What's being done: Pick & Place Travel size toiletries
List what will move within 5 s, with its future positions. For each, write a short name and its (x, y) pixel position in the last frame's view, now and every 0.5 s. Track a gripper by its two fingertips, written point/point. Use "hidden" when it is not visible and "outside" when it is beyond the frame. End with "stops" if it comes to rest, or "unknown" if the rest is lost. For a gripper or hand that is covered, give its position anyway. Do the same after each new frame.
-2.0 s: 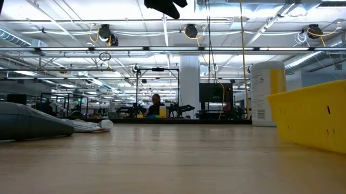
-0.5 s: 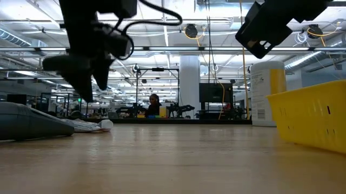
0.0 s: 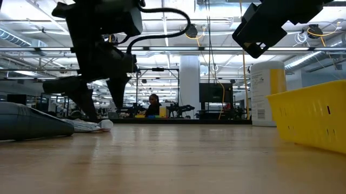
white and purple toiletry tube: (101, 125) (101, 125) (101, 125) (102, 125) (103, 124) (123, 101) (151, 21) hidden hidden hidden hidden
robot's left gripper: (119, 111)/(96, 122) (125, 115)/(100, 125) (125, 123)/(100, 133) (120, 128)/(110, 132) (117, 128)/(114, 130) (140, 101)/(139, 102) outside outside outside outside outside
robot's right gripper: (252, 35)/(238, 52) (252, 35)/(238, 52) (252, 36)/(239, 52) (252, 35)/(238, 52) (252, 36)/(238, 52) (243, 41)/(231, 55) (207, 45)/(201, 54) (177, 7)/(174, 17) outside outside outside

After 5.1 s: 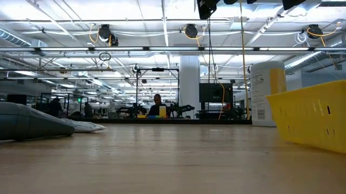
white and purple toiletry tube: hidden hidden hidden hidden (334, 32) (334, 50) hidden hidden hidden hidden hidden
robot's left gripper: outside outside outside outside (139, 26)/(133, 13) (138, 29)/(132, 18) (124, 42)/(118, 31) (98, 65)/(92, 60) (74, 103)/(68, 102) (63, 124)/(57, 125) (56, 129)/(51, 131)
robot's right gripper: outside outside (295, 43)/(295, 43) outside outside outside outside outside/(341, 60) outside/(330, 61) (342, 41)/(325, 53) (337, 43)/(321, 55)

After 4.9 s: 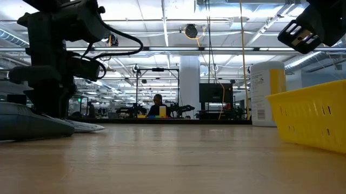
white and red toothpaste tube: (79, 127) (82, 121) (106, 88) (111, 74) (121, 39) (128, 18) (129, 18) (130, 19) (129, 22) (129, 22) (133, 20)
black oval item in clear plastic wrapper: (73, 125) (76, 125) (96, 112) (104, 108) (117, 82) (126, 66) (129, 66) (130, 68) (128, 69) (127, 69) (117, 91)
robot's left gripper: (56, 129)/(50, 131) (57, 126)/(56, 127) (86, 95)/(85, 95) (91, 82)/(89, 82) (109, 35)/(108, 33) (113, 33)/(112, 31) (114, 33)/(113, 31) (116, 35)/(115, 33) (114, 35)/(113, 33) (113, 36)/(111, 34) (114, 39)/(111, 34)
robot's right gripper: (342, 42)/(325, 53) (331, 47)/(315, 57) (326, 47)/(311, 57) (251, 41)/(246, 44) (211, 20)/(208, 21) (178, 15)/(177, 12) (169, 1)/outside (164, 8)/(164, 5) (141, 25)/(142, 19) (146, 31)/(146, 31) (148, 34)/(148, 34)

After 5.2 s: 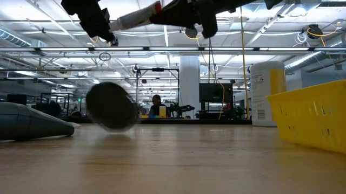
white and red toothpaste tube: (135, 18) (174, 32) (242, 38) (310, 43) (337, 48) (343, 64) hidden hidden hidden hidden hidden
black oval item in clear plastic wrapper: (111, 106) (111, 132) (111, 132) (111, 132) (111, 132) (111, 132) (111, 132) (111, 132) (111, 132) (112, 127) (110, 119)
robot's left gripper: (115, 41)/(111, 32) (114, 43)/(109, 32) (115, 42)/(109, 32) (115, 42)/(109, 32) (115, 42)/(109, 32) (115, 42)/(109, 32) (115, 42)/(109, 32) (112, 50)/(107, 39) (100, 96)/(95, 89) (95, 130)/(91, 130) (89, 138)/(88, 138)
robot's right gripper: (151, 30)/(151, 30) (188, 38)/(188, 38) (297, 14)/(297, 14) outside outside outside outside/(343, 54) outside/(340, 52) outside/(340, 46) outside/(340, 41) outside/(340, 41)

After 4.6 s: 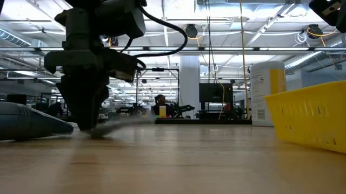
black oval item in clear plastic wrapper: (112, 126) (109, 117) (125, 107) (156, 56) (175, 31) (177, 29) (188, 11) (202, 11) (205, 12) (206, 13) (224, 10)
robot's left gripper: (93, 134)/(87, 134) (89, 135)/(89, 135) (104, 99)/(104, 99) (133, 57)/(133, 57) (152, 37)/(152, 37) (155, 34)/(155, 34) (168, 17)/(168, 17) (184, 12)/(184, 12) (184, 11)/(184, 11) (182, 15)/(185, 14) (172, 11)/(178, 10)
robot's right gripper: outside/(340, 41) outside/(340, 41) outside/(338, 50) (296, 42)/(286, 46) (229, 27)/(228, 30) (205, 15)/(207, 20) (200, 9)/(203, 16) (199, 7)/(202, 13) (201, 11)/(201, 12) (202, 12)/(202, 13) (216, 5)/(216, 6)

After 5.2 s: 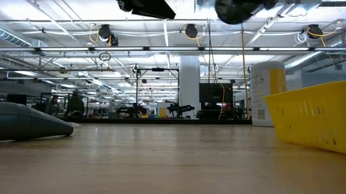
black oval item in clear plastic wrapper: (235, 8) (314, 5) hidden hidden hidden hidden hidden hidden hidden hidden hidden
robot's left gripper: (169, 15)/(175, 15) (168, 19)/(174, 18) (168, 19)/(174, 18) (168, 20)/(175, 19) (168, 21)/(175, 20) (168, 21)/(175, 20) (168, 22)/(175, 21) (168, 23)/(175, 22) (163, 34)/(169, 34) (131, 60)/(137, 60) (83, 80)/(90, 83)
robot's right gripper: (230, 7)/(230, 8) (301, 1)/(299, 4) outside outside outside outside outside outside outside/(335, 49) (263, 25)/(256, 36) (226, 42)/(223, 49)

